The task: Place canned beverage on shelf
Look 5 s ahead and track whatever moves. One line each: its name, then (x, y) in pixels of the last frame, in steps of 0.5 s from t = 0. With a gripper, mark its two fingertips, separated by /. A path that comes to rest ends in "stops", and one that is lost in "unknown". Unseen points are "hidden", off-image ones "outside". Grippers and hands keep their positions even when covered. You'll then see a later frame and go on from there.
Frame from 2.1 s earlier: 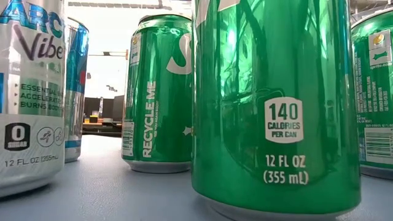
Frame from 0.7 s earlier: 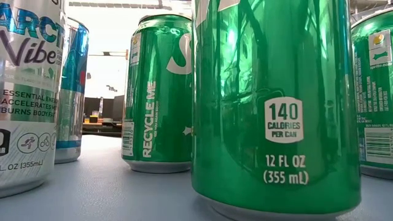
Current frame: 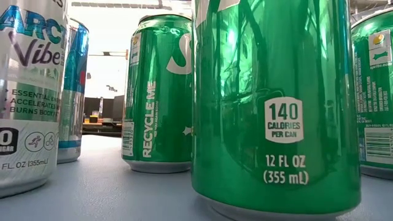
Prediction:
robot's left gripper: outside outside outside outside outside outside outside (191, 16)/(182, 6) (193, 31)/(184, 23) (196, 38)/(189, 31) (196, 43)/(191, 37)
robot's right gripper: (255, 14)/(258, 22) (255, 14)/(258, 22) (255, 14)/(258, 22) (255, 14)/(258, 22) (257, 17)/(258, 23) (258, 22)/(260, 27) (258, 23)/(262, 28) stops

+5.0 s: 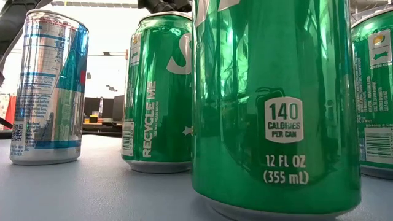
robot's left gripper: (196, 43)/(191, 37) (199, 42)/(195, 37) (198, 29)/(194, 24) (180, 8)/(180, 1) (176, 38)/(176, 38) (180, 45)/(180, 45) (182, 42)/(182, 42) (175, 47)/(175, 47) (180, 51)/(180, 51) (182, 52)/(182, 52) (184, 57)/(184, 57)

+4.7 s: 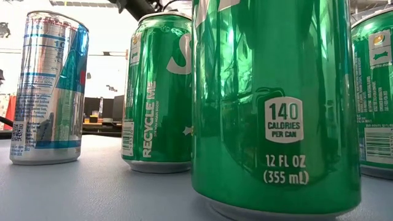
robot's left gripper: (185, 55)/(185, 55) (185, 55)/(185, 55) (183, 56)/(183, 56) (194, 49)/(194, 49) (193, 54)/(193, 54) (192, 55)/(192, 55) (196, 61)/(196, 61) (195, 71)/(195, 71) (194, 71)/(194, 71) (196, 70)/(196, 70) (197, 75)/(197, 75)

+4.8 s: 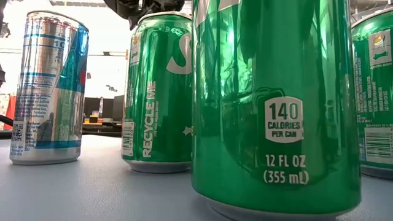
robot's left gripper: (198, 74)/(198, 74) (196, 74)/(196, 74) (195, 74)/(195, 74) (196, 65)/(196, 65) outside outside outside outside outside stops
robot's right gripper: (269, 30)/(272, 34) (269, 30)/(272, 34) (269, 30)/(272, 34) (269, 30)/(272, 34) (266, 6)/(263, 18) outside outside outside outside outside outside

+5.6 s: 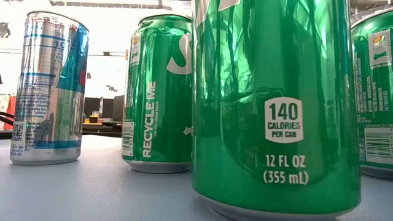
robot's right gripper: outside outside outside outside outside outside outside outside/(244, 11) (227, 18)/(240, 26) outside outside

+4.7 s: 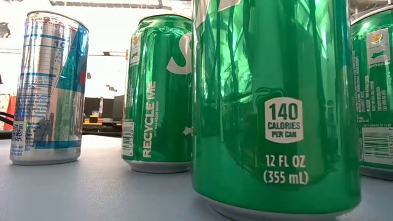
robot's left gripper: outside outside outside outside outside outside outside (215, 5)/outside (218, 15)/outside stops
robot's right gripper: outside (289, 10)/(316, 16) (304, 39)/(333, 39) (300, 53)/(327, 51) outside/(300, 4) outside/(260, 2) outside/(243, 0) outside outside outside outside

